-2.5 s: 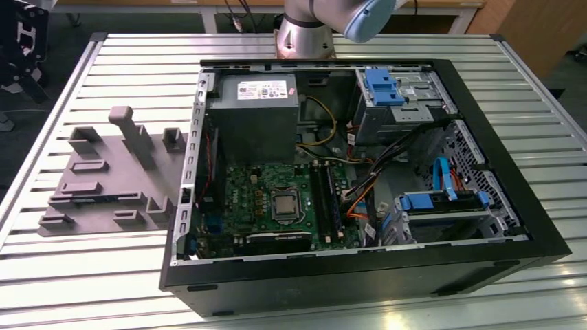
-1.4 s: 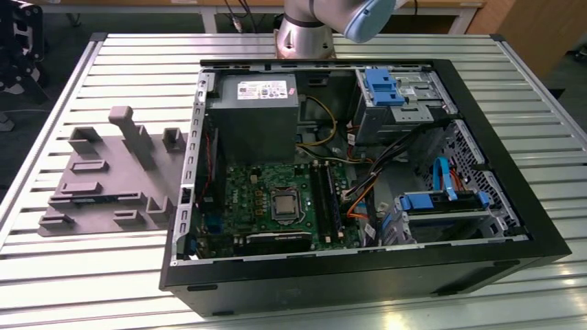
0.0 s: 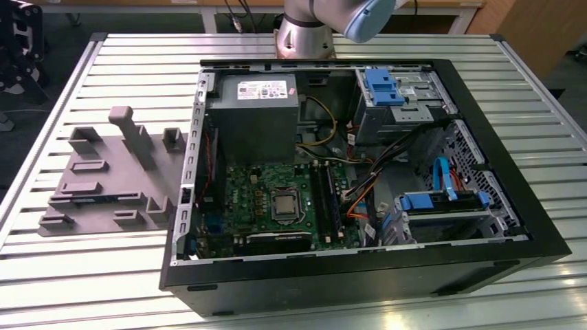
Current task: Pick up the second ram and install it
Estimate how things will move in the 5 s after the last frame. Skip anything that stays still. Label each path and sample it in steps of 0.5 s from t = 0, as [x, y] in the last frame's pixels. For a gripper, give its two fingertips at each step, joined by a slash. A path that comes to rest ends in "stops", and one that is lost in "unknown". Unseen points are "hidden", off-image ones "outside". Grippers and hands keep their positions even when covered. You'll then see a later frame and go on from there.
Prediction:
gripper: [44, 109]/[43, 110] [43, 110]/[43, 110] [43, 110]/[42, 111] [42, 111]/[42, 112] [42, 112]/[42, 112] [42, 112]/[42, 112] [42, 112]/[42, 112] [46, 110]/[41, 118] [47, 112]/[43, 121] [50, 113]/[44, 126] [53, 113]/[45, 131]

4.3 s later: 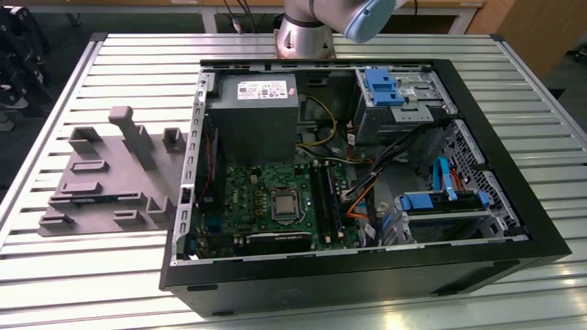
gripper: [49, 112]/[43, 125] [52, 114]/[45, 128] [55, 115]/[46, 132] [57, 118]/[48, 135] [58, 119]/[49, 136] [58, 119]/[49, 136] [58, 119]/[49, 136] [60, 122]/[52, 139] [63, 128]/[55, 145] [66, 134]/[58, 152] [68, 139]/[61, 156]

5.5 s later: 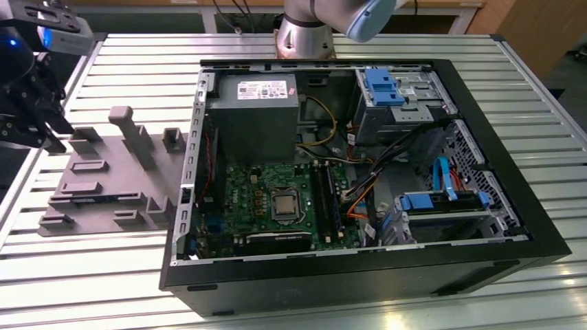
gripper: [71, 140]/[64, 157] [73, 143]/[66, 161] [74, 145]/[67, 162] [74, 145]/[67, 162] [75, 146]/[68, 163] [78, 149]/[71, 166] [80, 154]/[73, 171] [82, 159]/[76, 176] stops

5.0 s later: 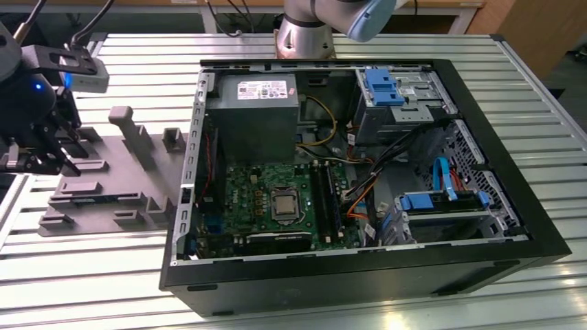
gripper: [85, 163]/[78, 179] [85, 164]/[79, 181] [85, 164]/[79, 181] [85, 164]/[79, 181] [86, 165]/[80, 182] [89, 169]/[83, 186] [90, 173]/[84, 190] [91, 178]/[86, 194] stops

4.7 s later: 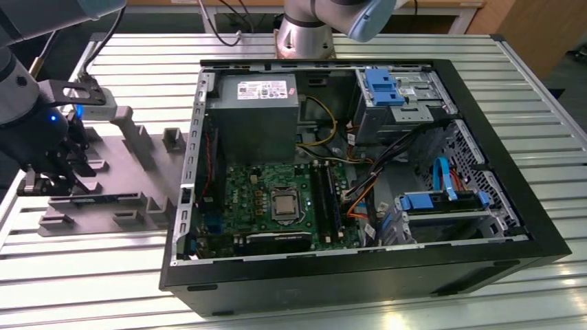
gripper: [92, 180]/[87, 197] [92, 181]/[87, 197] [94, 183]/[88, 199] [95, 186]/[90, 202] [97, 189]/[92, 205] [98, 192]/[93, 208] [98, 195]/[94, 210] [98, 198]/[95, 209] stops

